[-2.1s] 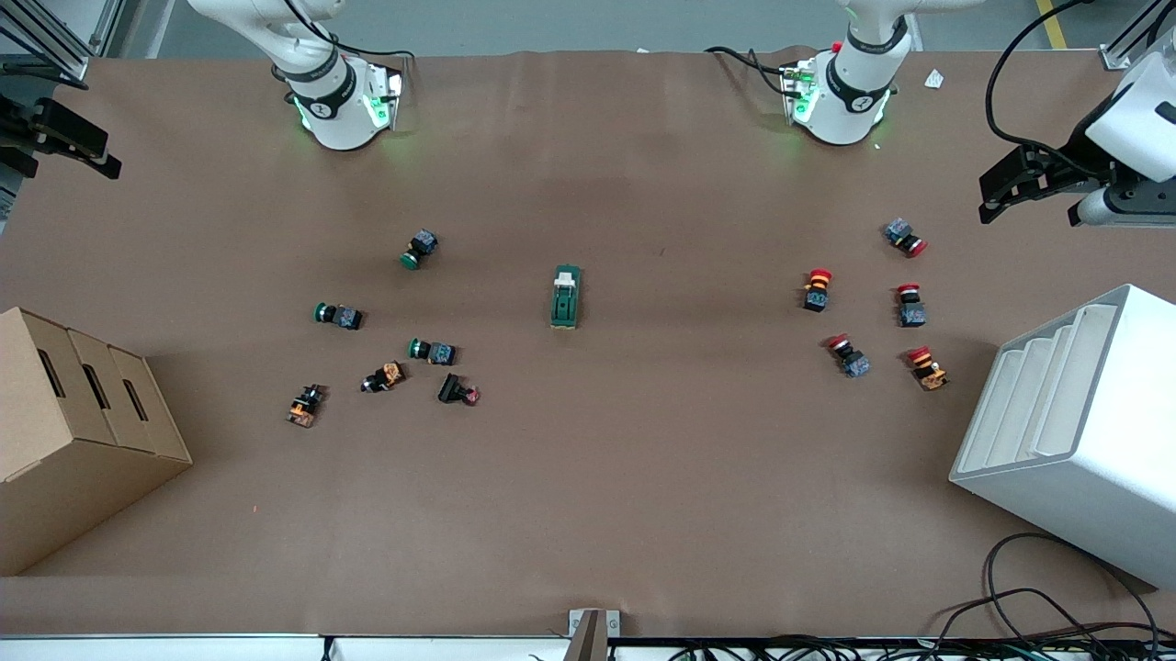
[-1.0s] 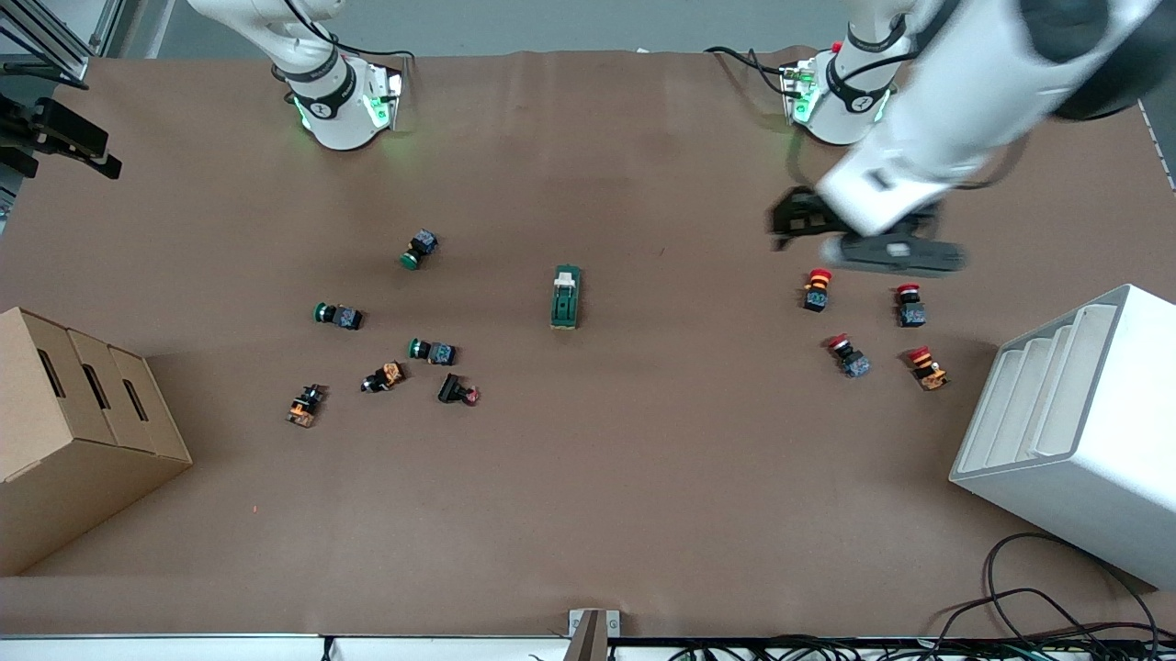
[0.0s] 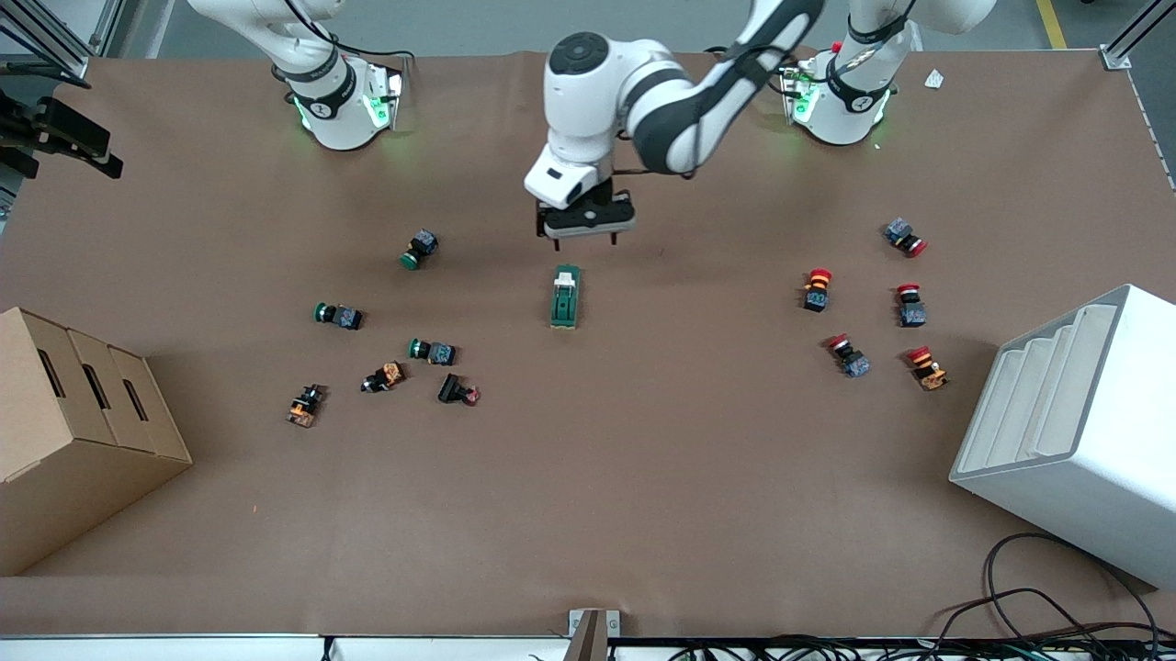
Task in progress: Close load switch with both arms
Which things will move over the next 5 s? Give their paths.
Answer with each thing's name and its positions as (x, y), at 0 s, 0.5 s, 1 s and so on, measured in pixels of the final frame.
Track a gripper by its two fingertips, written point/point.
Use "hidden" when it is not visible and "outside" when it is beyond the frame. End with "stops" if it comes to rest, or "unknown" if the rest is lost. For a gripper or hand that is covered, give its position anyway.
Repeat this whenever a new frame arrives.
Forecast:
robot's left gripper: (556, 247)/(608, 240) (543, 247)/(589, 239) (543, 265)/(586, 264) stops
robot's right gripper: (39, 171)/(118, 171) (35, 171)/(115, 172) (61, 209)/(136, 210) (161, 224)/(225, 237) (354, 239)/(403, 268) (474, 269)/(511, 303) (520, 289)/(548, 323) (550, 274)/(575, 305) (561, 268)/(585, 296) (564, 273)/(587, 301) (564, 278)/(586, 307)

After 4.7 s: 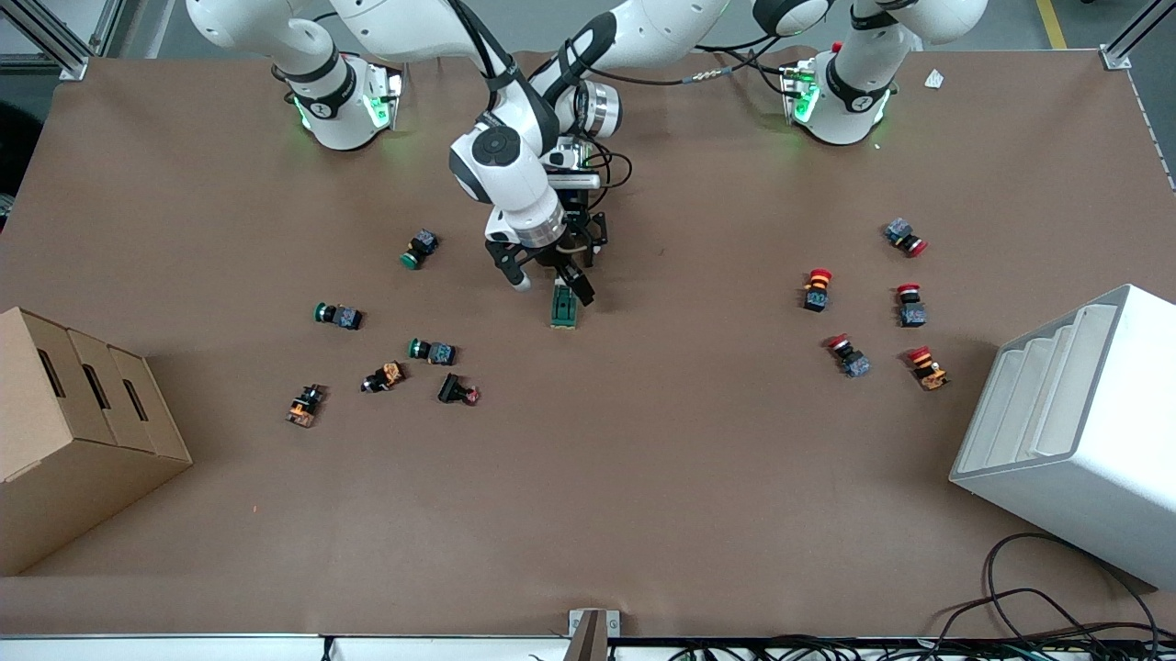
load switch lever with white handle: (564, 285) (564, 287) (564, 290) (564, 292) (564, 292) (564, 297) hidden hidden hidden (564, 314) (564, 314)
robot's right gripper: (564, 274)/(587, 302) (562, 293)/(583, 323) (561, 305)/(581, 337) (561, 305)/(581, 337) (561, 302)/(583, 334) (562, 311)/(584, 343) (561, 322)/(583, 353) (558, 330)/(579, 362) (557, 338)/(578, 370) (556, 343)/(578, 375) (538, 358)/(562, 391)

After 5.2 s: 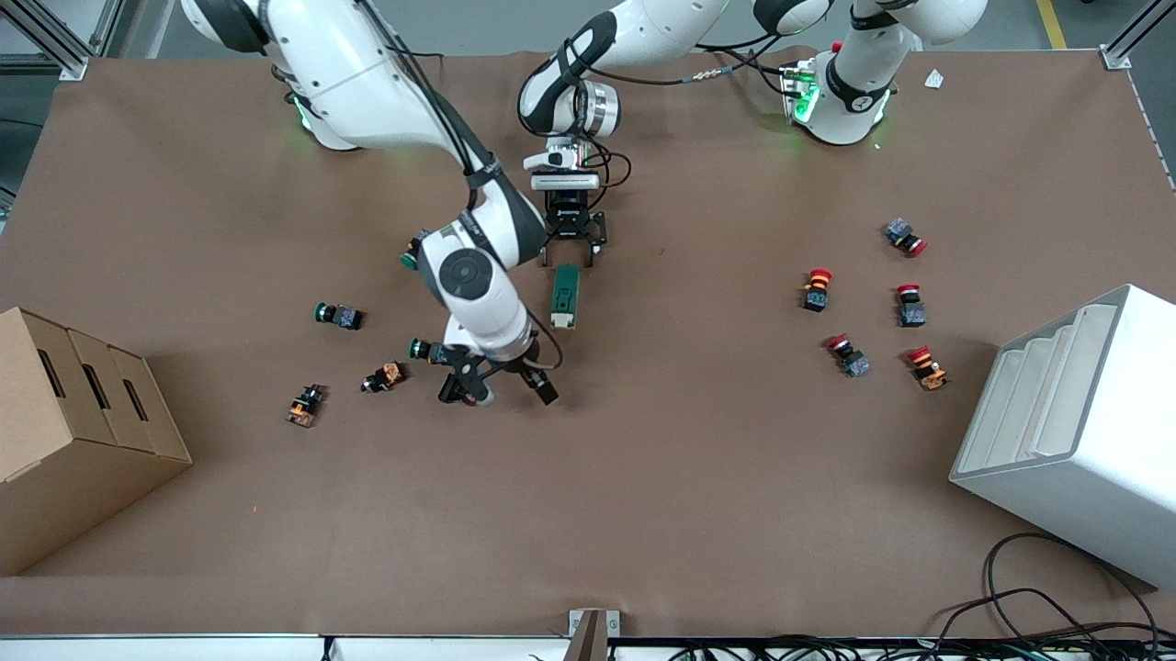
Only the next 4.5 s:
robot's left gripper: (547, 267)/(590, 267) (549, 263)/(593, 255) (548, 253)/(598, 235) (622, 286)/(681, 259) (748, 342)/(816, 316) (879, 316)/(958, 301) (983, 247)/(1068, 247) (989, 204)/(1071, 206) stops
robot's right gripper: (522, 363)/(548, 397) (409, 362)/(451, 393) (235, 346)/(295, 356) (114, 312)/(182, 315) (101, 305)/(171, 307) (99, 289)/(168, 292) (85, 264)/(157, 267) (61, 216)/(136, 219) (41, 194)/(119, 197) (41, 185)/(119, 189)

